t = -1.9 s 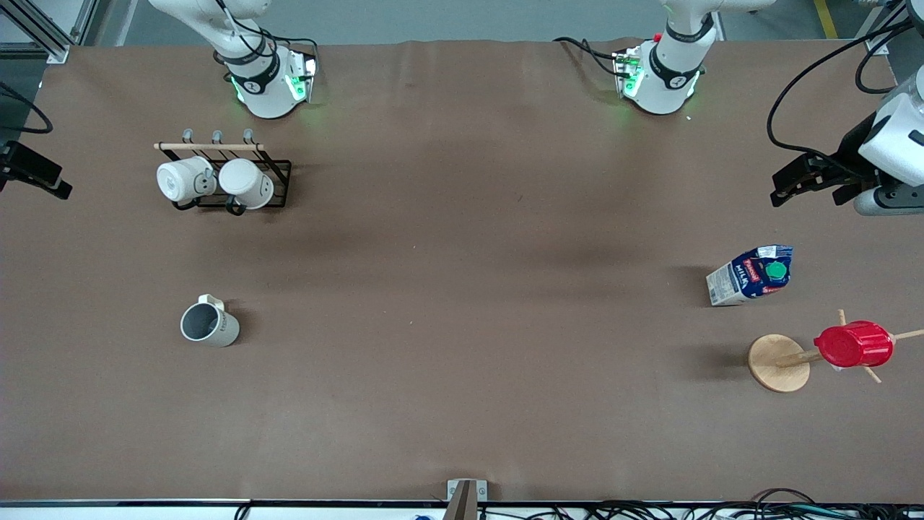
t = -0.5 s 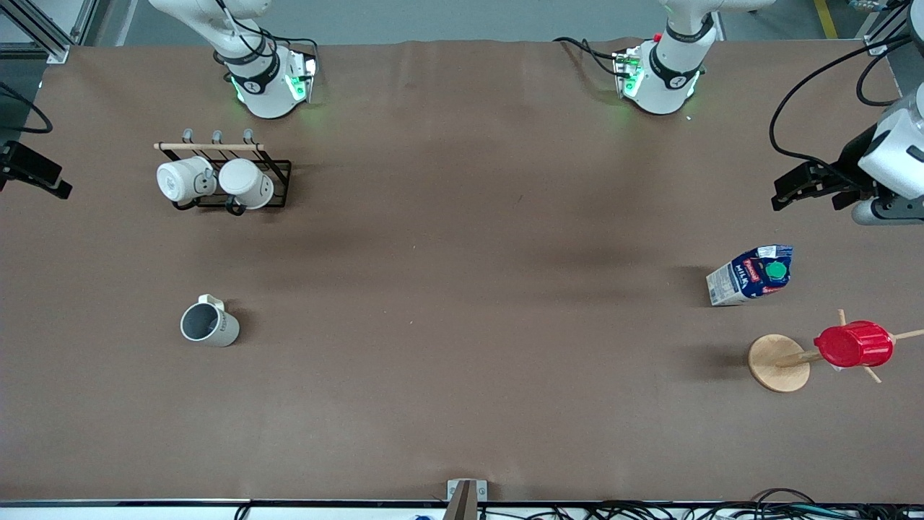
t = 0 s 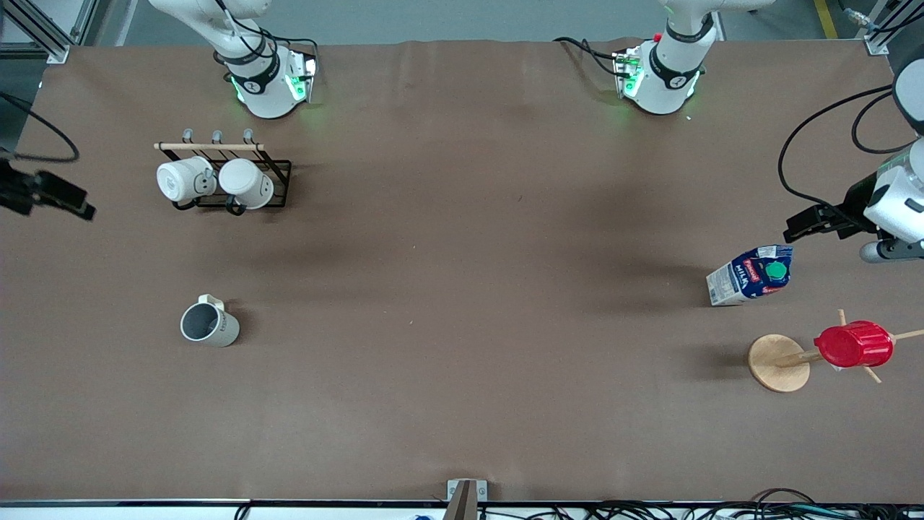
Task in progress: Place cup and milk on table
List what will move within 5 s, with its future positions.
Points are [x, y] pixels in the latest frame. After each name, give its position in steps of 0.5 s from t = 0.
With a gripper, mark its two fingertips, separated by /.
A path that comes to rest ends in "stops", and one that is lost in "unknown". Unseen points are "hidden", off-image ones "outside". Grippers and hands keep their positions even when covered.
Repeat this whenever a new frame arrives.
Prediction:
grey mug: [209, 322] [209, 322] [209, 322] [210, 322] [220, 321] [245, 318] [369, 299] [458, 272] [460, 275] stops
blue and white milk carton: [749, 276] [749, 276] [749, 276] [749, 276] [752, 275] [756, 273] [776, 268] [765, 263] [765, 251] [765, 240] hidden
robot's left gripper: [790, 239]/[840, 234] [773, 261]/[819, 256] [760, 277]/[804, 272] [757, 278]/[799, 273] [765, 278]/[784, 276] [777, 277]/[791, 276] [799, 273]/[814, 273] [784, 269]/[801, 269] [799, 247]/[817, 247] [807, 234]/[824, 234] [731, 241]/[748, 243]
robot's right gripper: [31, 208]/[89, 213] [125, 292]/[171, 294] [158, 324]/[200, 318] [181, 326]/[210, 321] [192, 329]/[194, 329] [222, 323]/[223, 323] [356, 300]/[358, 300] [445, 269]/[446, 269] [450, 273]/[452, 273] [443, 277]/[458, 280] [355, 268]/[396, 287]

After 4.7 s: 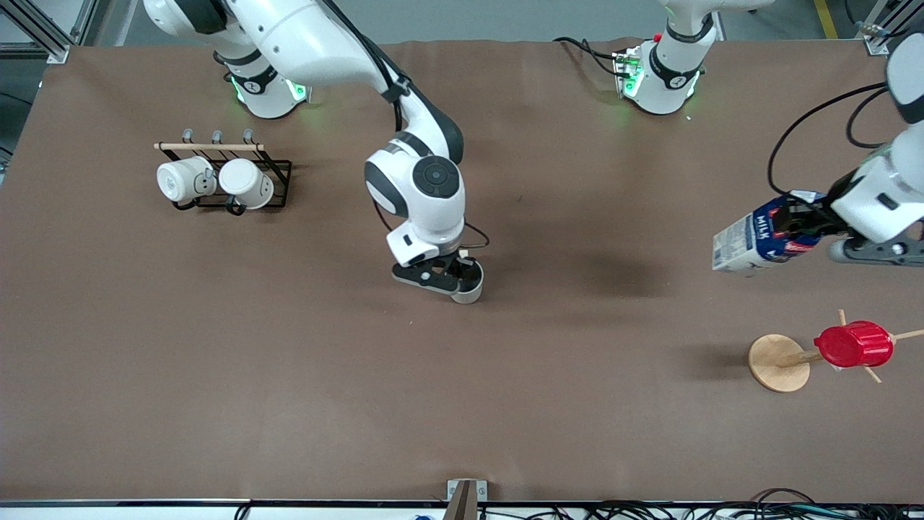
blue and white milk carton: [765, 234] hidden hidden hidden hidden [517, 270] stops
robot's left gripper: [786, 236]/[803, 237] [672, 244]/[687, 246] [567, 255]/[581, 257] [520, 259]/[533, 259] [512, 263]/[525, 263] [511, 268]/[524, 268] [511, 270]/[526, 269] [497, 273]/[541, 271] [545, 271]/[595, 265] [654, 257]/[709, 253] [746, 233]/[806, 232]
robot's right gripper: [424, 273]/[453, 281] [257, 257]/[303, 280] [70, 220]/[131, 232] [9, 185]/[73, 189] [19, 192]/[82, 195] stops

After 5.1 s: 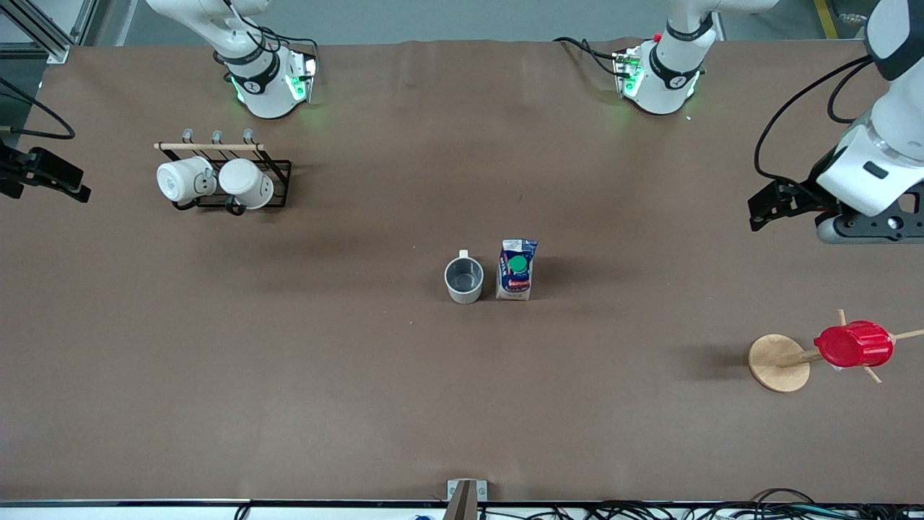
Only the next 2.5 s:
robot's left gripper: [756, 228]/[816, 227] [789, 213]/[851, 214] [811, 204]/[875, 206] [811, 206]/[874, 207] [799, 208]/[861, 208] [798, 203]/[859, 202]

